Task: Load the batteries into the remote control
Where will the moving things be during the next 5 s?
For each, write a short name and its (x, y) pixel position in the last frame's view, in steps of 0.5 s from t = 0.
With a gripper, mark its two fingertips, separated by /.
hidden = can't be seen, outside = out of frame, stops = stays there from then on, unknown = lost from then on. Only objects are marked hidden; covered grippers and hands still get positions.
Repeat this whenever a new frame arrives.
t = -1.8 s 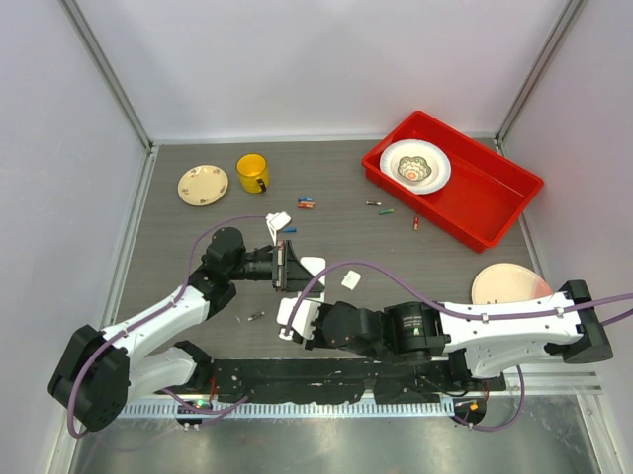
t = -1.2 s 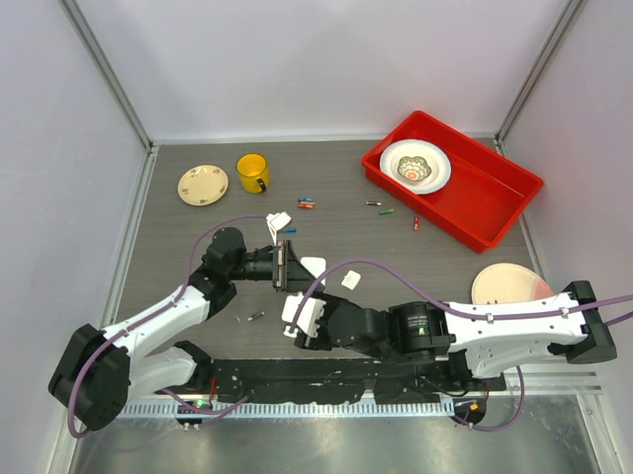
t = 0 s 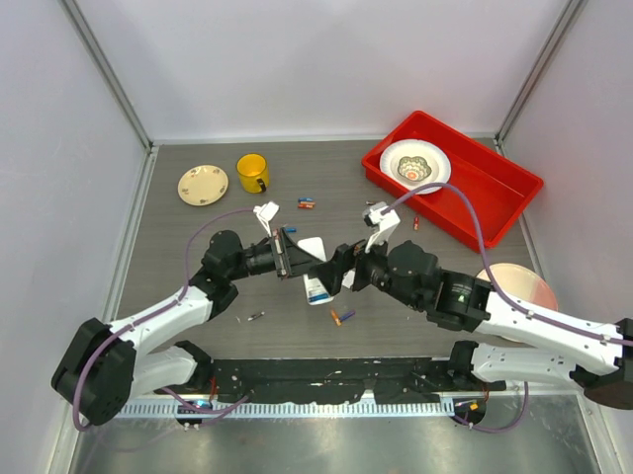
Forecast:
robot's right gripper: (313, 266)/(343, 251) (308, 286)/(336, 270) (309, 293)/(336, 276) (308, 295)/(334, 279) (309, 295)/(333, 280) (312, 292)/(333, 280) (314, 289)/(331, 281) (314, 286)/(330, 279) (314, 289)/(329, 281) stops

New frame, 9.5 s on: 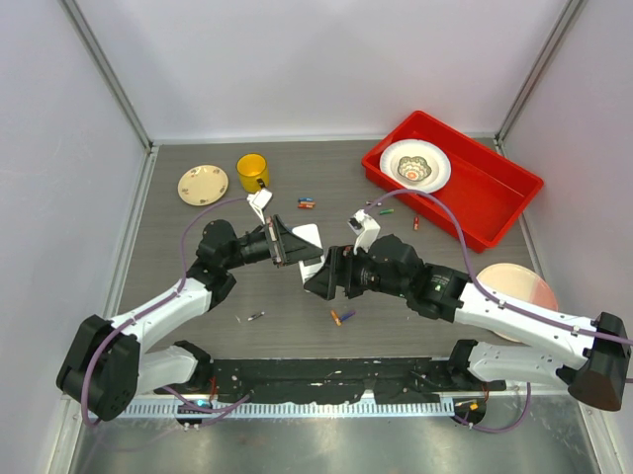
white remote control: (312, 257) (314, 260) (313, 259) (313, 258) (313, 258) (313, 257) (313, 257) (308, 262) (292, 267) (279, 272) (277, 274)
blue battery: hidden hidden hidden (319, 283) hidden (319, 282) hidden (316, 287) (302, 290) (290, 295) (289, 298)
robot's left gripper: (321, 250)/(322, 249) (322, 252)/(323, 251) (323, 251)/(324, 250) (323, 251)/(324, 249) (323, 251)/(324, 249) (323, 250)/(324, 249) (323, 250)/(324, 248) (314, 255)/(315, 253) (286, 252)/(287, 251) (285, 261)/(286, 260) (285, 262)/(284, 262)
robot's right gripper: (305, 286)/(328, 280) (306, 289)/(327, 286) (313, 283)/(333, 281) (316, 278)/(333, 278) (313, 280)/(325, 280) (314, 280)/(321, 280) (312, 279)/(327, 279) (350, 252)/(372, 255) (327, 245)/(350, 245) (292, 224)/(318, 224) (275, 232)/(301, 229)

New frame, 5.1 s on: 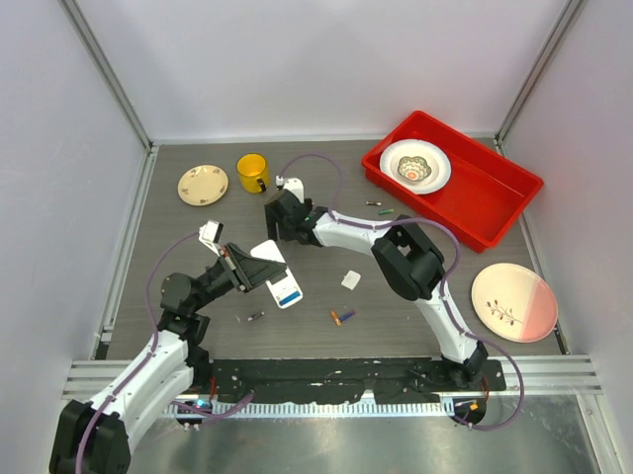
white remote control: (277, 274) (277, 275) (277, 276) (278, 276) (284, 279) (291, 287) stops
blue battery: (289, 298) (289, 298) (289, 299) (290, 299) (293, 303) (294, 313) (294, 316) stops
robot's left gripper: (285, 263)/(284, 263) (285, 264)/(284, 263) (285, 264)/(284, 264) (284, 264)/(284, 264) (292, 269)/(292, 267) (302, 277)/(301, 276) (306, 287)/(306, 287) (303, 283)/(304, 283) stops
robot's right gripper: (275, 233)/(301, 228) (282, 231)/(305, 228) (285, 230)/(300, 227) (306, 239)/(320, 238) (332, 254)/(347, 253) (337, 246)/(352, 246) (335, 244)/(352, 244) (339, 241)/(358, 238) (333, 243)/(352, 236) (334, 248)/(349, 240) (338, 248)/(345, 245)

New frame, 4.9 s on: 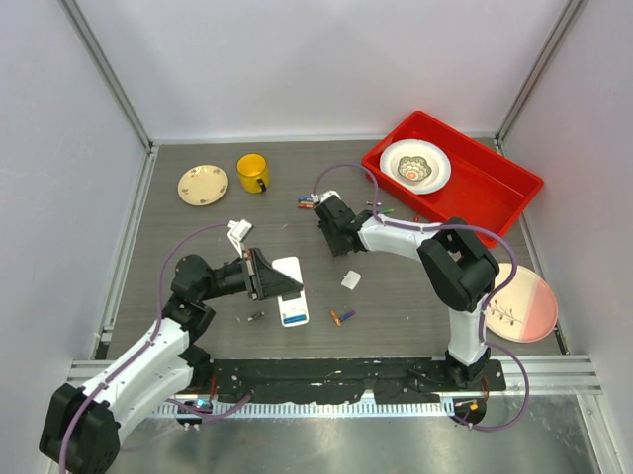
white remote control: (290, 291) (291, 290) (292, 290) (292, 290) (292, 290) (299, 289) (312, 277) (319, 306) (320, 308) stops
blue battery: (295, 319) (296, 317) (297, 317) (297, 317) (297, 317) (303, 316) (316, 301) (318, 333) hidden hidden hidden
robot's left gripper: (302, 284)/(302, 284) (303, 283)/(303, 283) (303, 283)/(303, 283) (303, 283)/(303, 284) (303, 284)/(303, 284) (309, 281)/(309, 281) (320, 271)/(321, 269) (332, 302)/(333, 301) (331, 303)/(333, 302) (332, 304)/(333, 303) (334, 309)/(335, 308)
robot's right gripper: (338, 248)/(345, 245) (338, 252)/(349, 247) (339, 251)/(347, 247) (340, 251)/(351, 246) (343, 250)/(348, 248) (353, 248)/(354, 248) (339, 260)/(339, 259) (353, 316)/(354, 315) (334, 334)/(334, 333) stops

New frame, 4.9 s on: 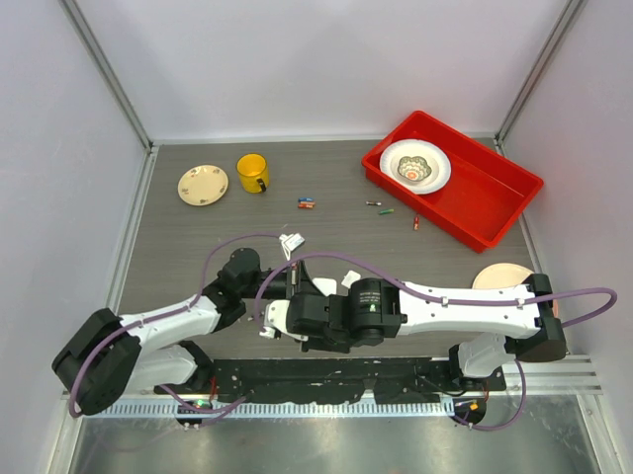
white remote control: (322, 312) (323, 314) (323, 314) (323, 313) (323, 311) (323, 310) (325, 293) (318, 279) (313, 267) (309, 263) (307, 260)
blue battery: hidden hidden hidden hidden hidden hidden (336, 305) (332, 299) (329, 286) (326, 281) (324, 277)
blue battery: hidden hidden hidden hidden hidden hidden (334, 300) (329, 294) (326, 282) (323, 277) (321, 274)
robot's left gripper: (334, 308)/(335, 307) (334, 310)/(335, 309) (335, 310)/(336, 309) (335, 309)/(336, 308) (335, 306)/(337, 306) (336, 306)/(337, 306) (336, 287)/(338, 286) (324, 270)/(325, 269) (318, 257)/(319, 256) (314, 251)/(315, 250) (311, 248)/(312, 247)
robot's right gripper: (329, 337)/(329, 336) (330, 336)/(330, 335) (327, 335)/(327, 333) (327, 335)/(327, 330) (324, 339)/(325, 325) (312, 334)/(316, 312) (345, 245)/(369, 234) (351, 259)/(374, 260) (338, 271)/(355, 274) (333, 268)/(345, 274) (329, 262)/(337, 269)

